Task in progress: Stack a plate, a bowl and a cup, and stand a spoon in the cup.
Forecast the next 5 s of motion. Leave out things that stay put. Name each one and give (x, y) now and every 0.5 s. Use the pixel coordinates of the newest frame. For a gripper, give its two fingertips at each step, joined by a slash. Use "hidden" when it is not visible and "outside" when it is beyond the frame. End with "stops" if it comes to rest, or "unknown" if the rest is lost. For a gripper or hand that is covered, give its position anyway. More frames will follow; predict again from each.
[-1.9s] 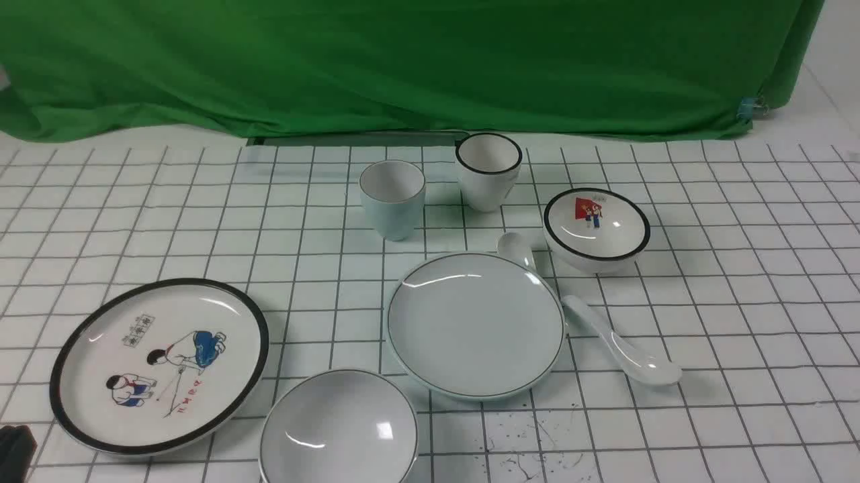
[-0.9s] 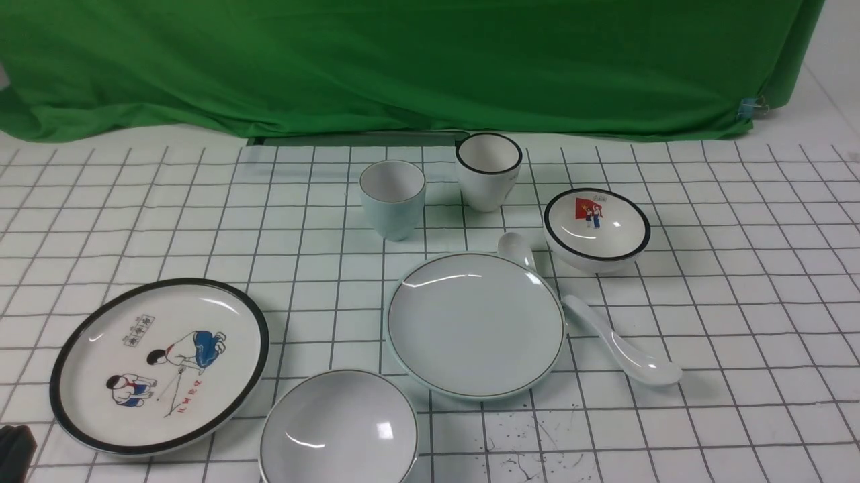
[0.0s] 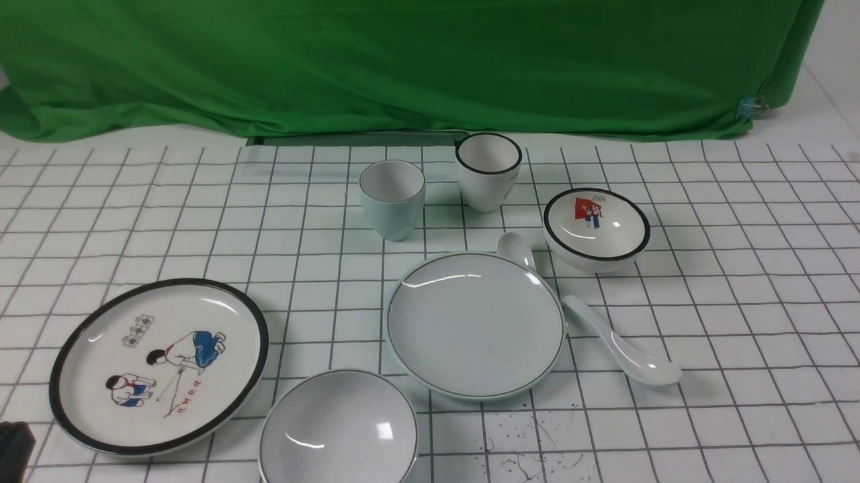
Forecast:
pale blue bowl: (339, 432) (339, 432) (339, 432) (339, 432) (339, 432) (339, 432) (344, 394) (389, 362) (433, 330) (469, 305) (469, 305)
pale blue cup: (392, 200) (392, 200) (392, 200) (392, 200) (392, 200) (392, 200) (392, 200) (392, 200) (392, 200) (392, 197) (390, 183)
robot's left gripper: (20, 433)/(21, 433) (64, 419)/(64, 418) (5, 355)/(6, 354) (23, 351)/(24, 351) (224, 401)/(259, 414) (264, 422)/(298, 433) (288, 375)/(290, 376) (400, 250)/(402, 250) (422, 280)/(425, 281) (397, 222)/(430, 235) (346, 134)/(390, 146)
robot's right gripper: outside outside outside outside (723, 422)/(724, 421) (709, 403)/(710, 401) (708, 402)/(710, 399) (765, 358)/(768, 353) (795, 316)/(798, 311) (795, 298)/(799, 293) (768, 310)/(772, 306)

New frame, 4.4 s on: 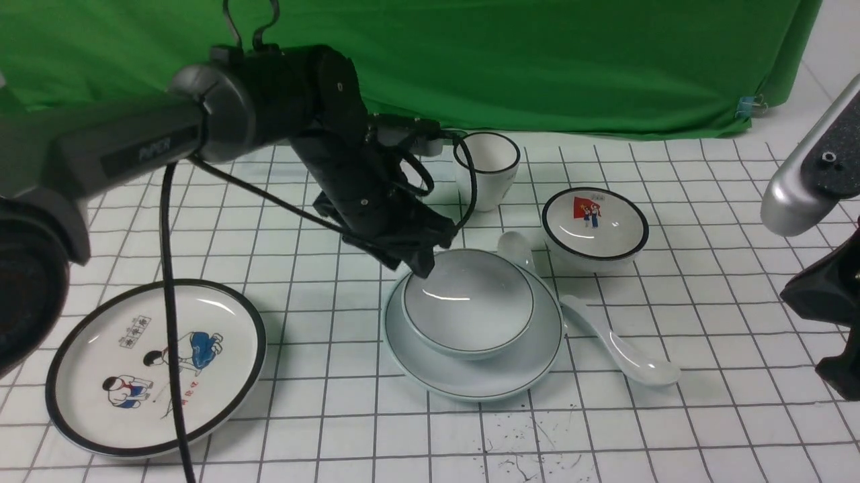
pale blue cup: (392, 200) (390, 186) (389, 171) (403, 179) (469, 262) (475, 283) stops
robot's left gripper: (409, 265)/(433, 272) (348, 125)/(393, 139) (361, 190)/(388, 196) (369, 110)/(373, 112) (449, 261)/(453, 263) (457, 261)/(461, 263) (451, 271)/(462, 277) (408, 123)/(459, 150) (330, 109)/(330, 109) (297, 235)/(297, 235) (316, 200)/(317, 201)
robot's right gripper: (795, 299)/(799, 294) (773, 308)/(776, 303) (765, 313)/(768, 309) (760, 281)/(763, 278) (779, 268)/(782, 265) (775, 260)/(779, 256) (775, 260)/(779, 256) (757, 262)/(765, 253) (669, 289)/(681, 276) (585, 334)/(616, 299) (579, 347)/(606, 317)

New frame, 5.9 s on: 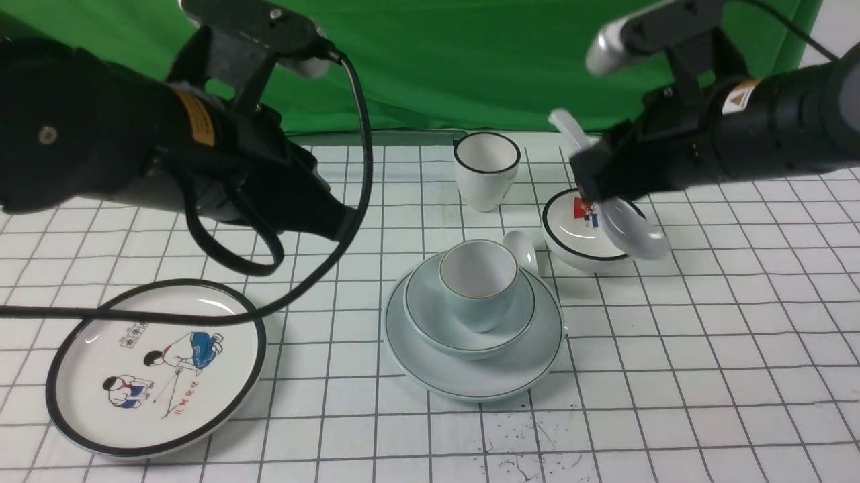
large white ceramic spoon: (610, 190) (489, 173) (453, 205) (459, 229) (460, 244) stops
robot's left gripper: (316, 195)/(316, 195) (263, 227)/(264, 228) (265, 237)/(265, 237) (268, 222)/(269, 222) (268, 222)/(269, 222) (225, 269)/(226, 270) (49, 395)/(50, 395) (13, 401)/(14, 401) stops
robot's right gripper: (575, 166)/(590, 158) (439, 144)/(456, 136) (426, 193)/(441, 184) (433, 209)/(447, 199) (429, 212)/(450, 198) (444, 138)/(454, 131) (629, 97)/(630, 95) (763, 198)/(765, 195) (763, 199)/(768, 192) (859, 328)/outside outside

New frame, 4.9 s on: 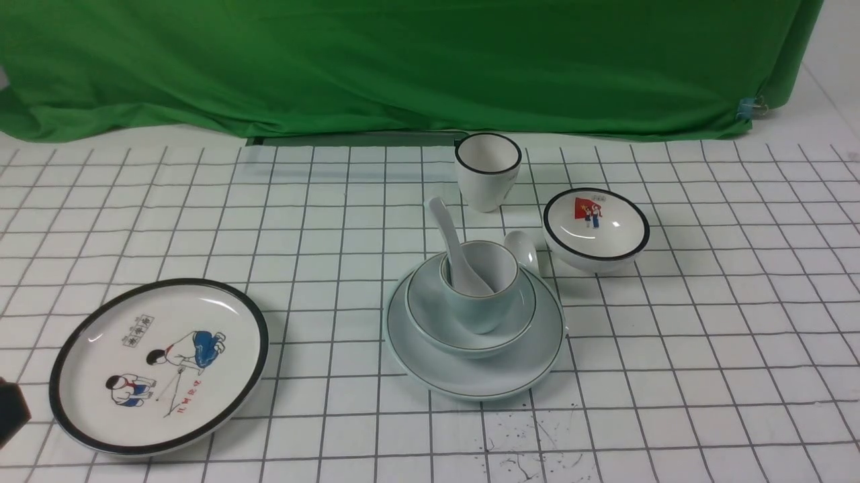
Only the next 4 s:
robot's left gripper: (13, 401)/(14, 402) (13, 401)/(14, 402) (13, 401)/(14, 402) (13, 401)/(14, 402) outside outside (12, 436)/(13, 436) stops

